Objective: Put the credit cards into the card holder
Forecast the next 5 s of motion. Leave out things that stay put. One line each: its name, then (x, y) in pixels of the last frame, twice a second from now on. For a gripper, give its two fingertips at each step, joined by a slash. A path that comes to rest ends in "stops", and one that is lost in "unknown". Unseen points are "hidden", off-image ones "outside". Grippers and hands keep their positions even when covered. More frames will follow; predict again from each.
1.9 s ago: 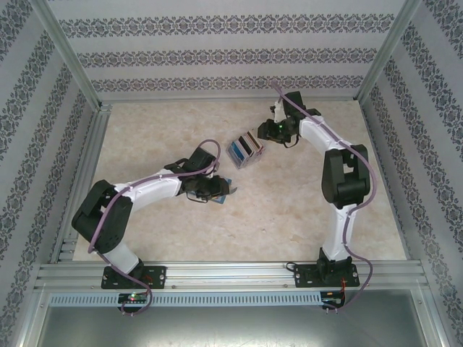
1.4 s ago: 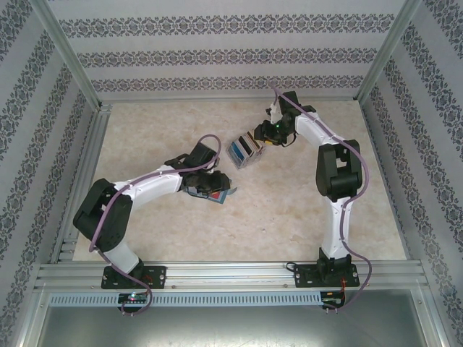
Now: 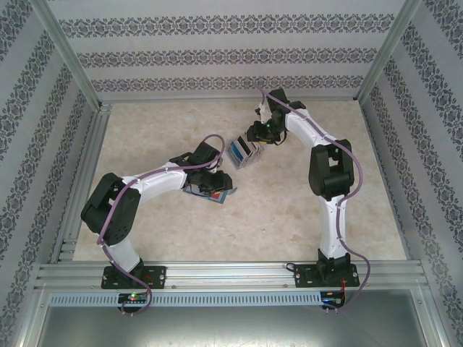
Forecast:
white card with black stripe: (251, 142) (251, 142) (252, 141) (252, 146) (251, 153) (243, 162) (224, 178) (216, 183) stops
robot's left gripper: (224, 190)/(230, 188) (224, 190)/(230, 188) (224, 189)/(231, 187) (217, 181)/(224, 179) (202, 164)/(208, 162) (206, 167)/(212, 164) (200, 176)/(206, 174) (192, 170)/(198, 168) (187, 193)/(193, 190) stops
robot's right gripper: (249, 141)/(257, 142) (250, 139)/(257, 140) (256, 136)/(258, 137) (260, 135)/(261, 135) (264, 137)/(265, 137) (245, 168)/(247, 168) (224, 179)/(226, 179) (217, 181)/(219, 181) (216, 182)/(218, 182) (212, 187)/(213, 187) (214, 180)/(215, 181)

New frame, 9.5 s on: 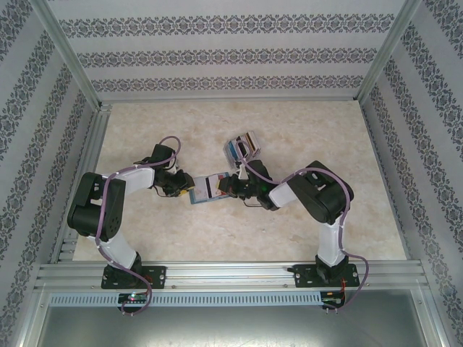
white card with black stripe: (213, 186) (215, 185) (213, 186) (210, 185) (206, 186) stops
robot's right gripper: (217, 186)/(218, 186) (219, 185)/(220, 185) (217, 185)/(218, 185) (213, 185)/(214, 186) (208, 186)/(209, 187) (207, 188)/(212, 189) (210, 185)/(212, 186) (207, 191)/(209, 191) (204, 192)/(206, 192) (202, 193)/(207, 193) (226, 176)/(233, 176)

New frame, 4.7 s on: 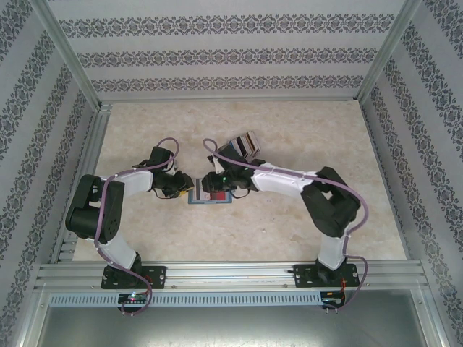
teal card holder: (210, 191) (210, 191) (210, 191) (207, 191) (203, 190) (201, 190) (201, 190) (203, 190) (203, 190) (202, 190) (199, 189)
robot's left gripper: (188, 190)/(193, 187) (188, 190)/(193, 187) (188, 190)/(193, 187) (188, 190)/(193, 187) (188, 191)/(193, 187) (186, 192)/(191, 188) (169, 187)/(174, 183) (170, 180)/(175, 176) (195, 177)/(201, 175) (197, 189)/(200, 187) (191, 193)/(191, 193)
robot's right gripper: (205, 187)/(211, 186) (230, 181)/(238, 181) (235, 189)/(240, 189) (228, 185)/(230, 185) (207, 181)/(208, 181) (193, 186)/(195, 186) (183, 193)/(186, 192) (182, 184)/(192, 182) (218, 183)/(228, 184) (215, 188)/(225, 188) (199, 192)/(208, 193)

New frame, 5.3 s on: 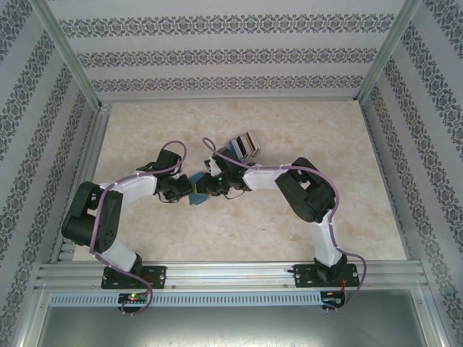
teal card holder: (198, 188) (220, 188) (245, 190) (239, 192) (237, 192) (237, 192) (237, 192) (237, 192) (237, 192) (238, 197) (238, 197)
robot's left gripper: (188, 193)/(191, 192) (183, 192)/(188, 190) (183, 193)/(188, 191) (180, 192)/(185, 190) (181, 192)/(186, 190) (205, 188)/(210, 186) (223, 185)/(228, 183) (224, 187)/(229, 186) (225, 187)/(230, 185) (230, 190)/(234, 189) (230, 190)/(234, 189)
robot's right gripper: (197, 192)/(200, 192) (244, 180)/(248, 179) (252, 190)/(257, 187) (230, 199)/(243, 189) (232, 188)/(248, 182) (255, 177)/(262, 177) (251, 177)/(257, 177) (252, 176)/(256, 176) (253, 177)/(254, 177) (243, 189)/(243, 189) (239, 193)/(240, 192)

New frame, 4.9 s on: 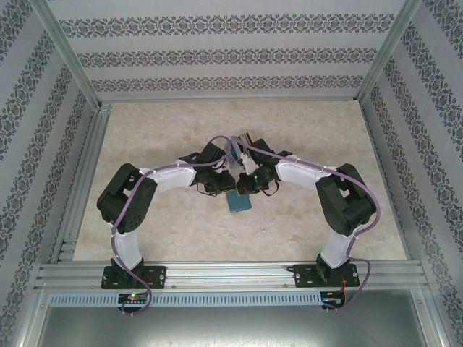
robot's left gripper: (230, 190)/(234, 189) (230, 191)/(234, 189) (230, 191)/(231, 190) (230, 190)/(231, 190) (230, 191)/(230, 190) (220, 190)/(226, 188) (196, 165)/(206, 162) (141, 162)/(166, 151) (121, 171)/(147, 161) (117, 177)/(142, 169) (136, 166)/(161, 165)
robot's right gripper: (239, 192)/(240, 192) (239, 193)/(240, 192) (237, 193)/(238, 193) (238, 194)/(238, 194) (237, 196)/(238, 195) (236, 194)/(237, 194) (240, 188)/(252, 186) (281, 155)/(305, 157) (311, 157)/(338, 164) (309, 163)/(335, 166) (299, 162)/(324, 162)

